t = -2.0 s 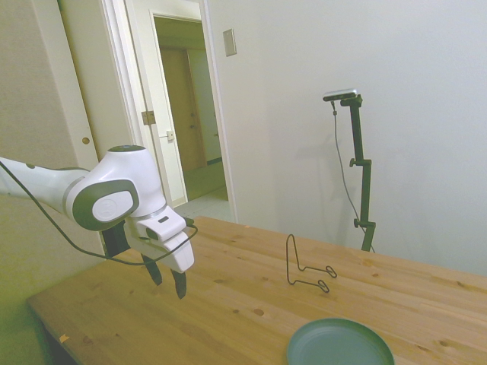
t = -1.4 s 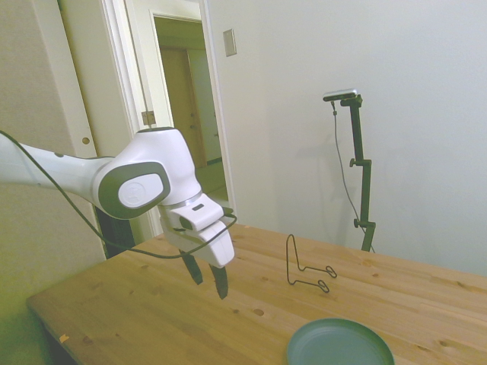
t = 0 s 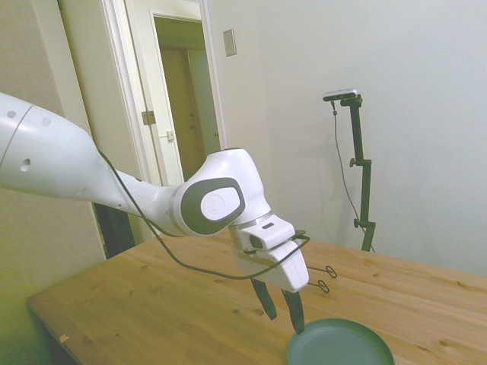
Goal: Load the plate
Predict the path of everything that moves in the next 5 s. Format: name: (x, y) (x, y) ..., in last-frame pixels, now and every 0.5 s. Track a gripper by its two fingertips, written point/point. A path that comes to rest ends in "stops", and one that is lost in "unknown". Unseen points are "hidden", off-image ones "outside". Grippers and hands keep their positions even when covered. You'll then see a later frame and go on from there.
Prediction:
gripper: (295, 326)/(271, 313) (305, 333)/(282, 323) (302, 331)/(280, 321) (301, 332)/(279, 323) (304, 336)/(282, 327) (311, 338)/(289, 328) (315, 339)/(292, 330) (316, 343)/(299, 336) (311, 343)/(303, 339) (309, 340)/(308, 339) (306, 328)/(306, 328)

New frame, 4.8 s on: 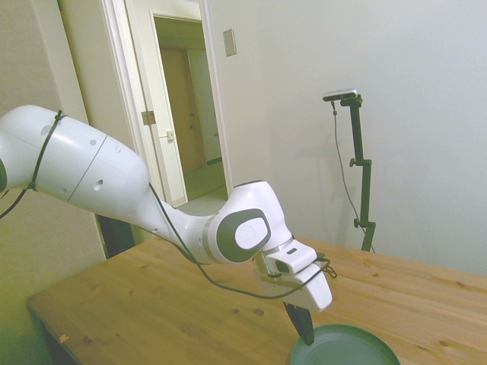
green plate: (345, 363) (334, 342) (321, 312) (313, 278) (310, 257) (306, 252) (297, 249) (292, 246) (291, 245) (292, 244) (294, 244)
gripper: (308, 338)/(308, 338) (300, 314)/(300, 314) (287, 273)/(286, 273) (280, 243)/(280, 243) (276, 233)/(276, 233) (273, 231)/(273, 231) (271, 225)/(271, 225) (270, 224)/(270, 224) (273, 220)/(273, 220) (275, 218)/(275, 218) (281, 219)/(281, 219)

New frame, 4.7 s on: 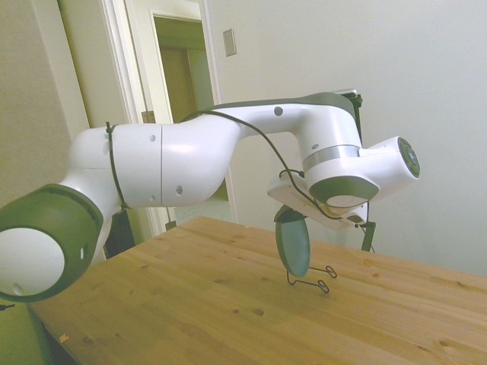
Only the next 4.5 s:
green plate: (293, 243) (295, 244) (297, 245) (299, 246) (299, 247) (301, 248) (302, 248) (304, 248) stops
gripper: (278, 219)/(278, 219) (282, 218)/(282, 218) (286, 222)/(286, 222) (286, 223)/(286, 223) (287, 226)/(287, 226) (288, 226)/(288, 226) (288, 226)/(288, 226) (287, 227)/(287, 227) (293, 226)/(283, 220) (303, 206)/(278, 201)

